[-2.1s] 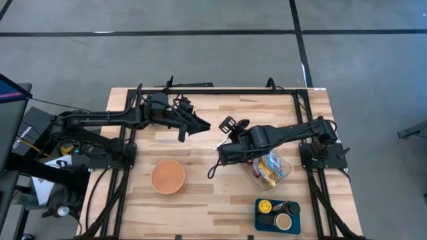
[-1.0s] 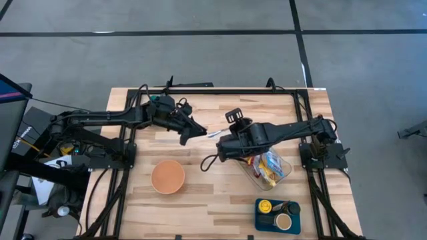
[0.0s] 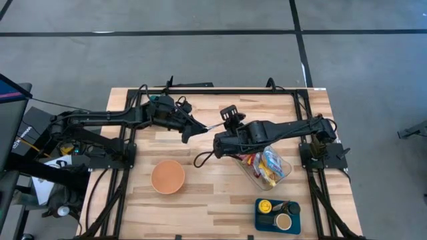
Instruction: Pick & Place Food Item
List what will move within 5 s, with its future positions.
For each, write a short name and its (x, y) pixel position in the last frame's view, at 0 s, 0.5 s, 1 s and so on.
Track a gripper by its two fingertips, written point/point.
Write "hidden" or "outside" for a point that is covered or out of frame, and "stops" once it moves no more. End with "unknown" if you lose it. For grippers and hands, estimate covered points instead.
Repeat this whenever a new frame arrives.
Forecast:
metal spoon: (224, 123) (223, 123) (222, 123) (221, 123) (220, 122) (219, 122) (219, 121) (218, 119) (218, 117) (217, 111) (211, 99)
robot's left gripper: (207, 128)/(208, 130) (207, 128)/(208, 130) (207, 128)/(208, 130) (207, 128)/(208, 130) (207, 128)/(208, 130) (207, 129)/(208, 130) (207, 129)/(207, 129) (207, 129)/(207, 129) (207, 128)/(207, 128) (207, 125)/(207, 125) (203, 111)/(203, 111)
robot's right gripper: (227, 120)/(227, 119) (226, 120)/(226, 119) (224, 119)/(224, 119) (223, 120)/(223, 119) (221, 119)/(221, 119) (221, 119)/(221, 119) (221, 119)/(220, 119) (220, 121)/(218, 118) (221, 121)/(218, 116) (220, 120)/(218, 116) (232, 117)/(232, 114)

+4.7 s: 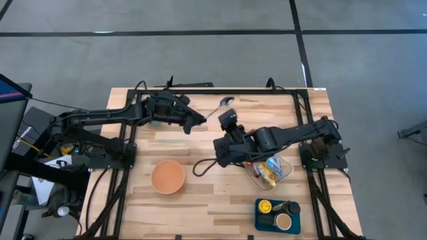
metal spoon: (217, 109) (207, 91) (183, 77) (169, 80) (165, 91) (162, 96) stops
robot's left gripper: (206, 120)/(206, 120) (198, 104)/(198, 104) (175, 89)/(175, 90) (162, 91)/(163, 92) (161, 101)/(161, 101) (155, 107)/(155, 107) (155, 111)/(155, 111) (156, 110)/(156, 110) (156, 105)/(156, 105) (157, 106)/(157, 106) (154, 113)/(154, 113)
robot's right gripper: (222, 120)/(221, 116) (238, 116)/(239, 112) (245, 114)/(246, 112) (246, 115)/(246, 114) (245, 115)/(245, 115) stops

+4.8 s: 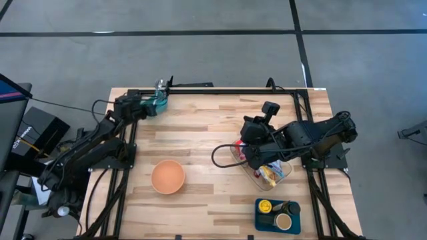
metal spoon: (159, 93) (159, 98) (159, 104) (160, 105) (163, 109) (166, 105) (162, 93) (162, 95) (163, 96) (165, 99) (166, 100)
robot's left gripper: (156, 105)/(156, 105) (153, 118)/(153, 118) (155, 120)/(155, 120) (156, 121)/(156, 121) (159, 123)/(159, 123) (161, 120)/(161, 120) (156, 102)/(156, 102) (155, 106)/(155, 106) (155, 107)/(155, 107) (156, 108)/(157, 108) (158, 109)/(159, 109)

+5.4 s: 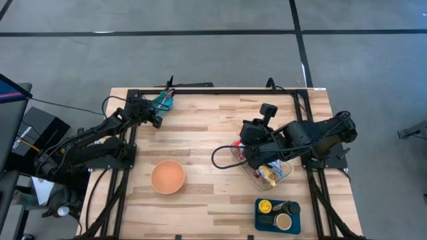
robot's left gripper: (158, 111)/(158, 111) (154, 109)/(154, 109) (155, 106)/(155, 106) (156, 104)/(156, 104) (155, 108)/(155, 109) (156, 108)/(156, 108) (156, 107)/(156, 108) (155, 107)/(156, 108) (156, 107)/(157, 107) (167, 98)/(167, 98) (161, 87)/(161, 87)

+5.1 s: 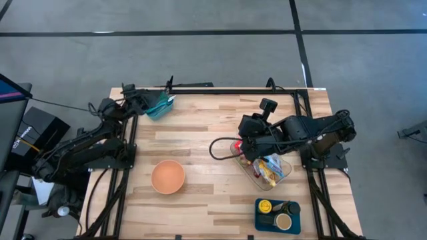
robot's left gripper: (163, 90)/(163, 90) (166, 95)/(166, 95) (166, 95)/(166, 95) (166, 95)/(166, 95) (166, 95)/(166, 95) (166, 95)/(166, 95) (166, 95)/(166, 95) (166, 95)/(166, 95) (168, 90)/(168, 90) (163, 86)/(163, 86) (146, 90)/(146, 90)
robot's right gripper: (245, 115)/(245, 115) (234, 130)/(234, 130) (208, 109)/(208, 109) (235, 70)/(235, 70) (275, 66)/(275, 66) (256, 93)/(256, 93) (263, 105)/(263, 105) (283, 104)/(283, 104) (286, 103)/(286, 103) (285, 100)/(285, 100) (285, 100)/(285, 100)

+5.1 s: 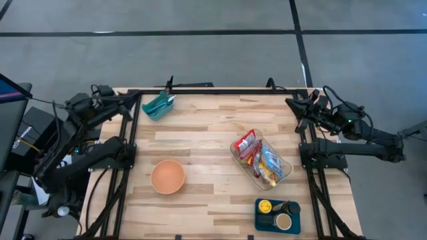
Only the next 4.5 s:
robot's left gripper: (143, 91)/(143, 91) (132, 98)/(132, 98) (125, 102)/(125, 102) (123, 103)/(123, 103) (122, 102)/(122, 102) (122, 102)/(122, 102) (122, 97)/(122, 97) (147, 95)/(147, 95) (155, 102)/(155, 102) (159, 106)/(159, 106)
robot's right gripper: (285, 100)/(285, 100) (284, 100)/(284, 100) (284, 101)/(284, 101) (291, 99)/(291, 99) (307, 100)/(307, 100) (310, 100)/(310, 100) (307, 100)/(307, 100) (288, 107)/(288, 107) (279, 113)/(279, 113) (272, 120)/(272, 120)

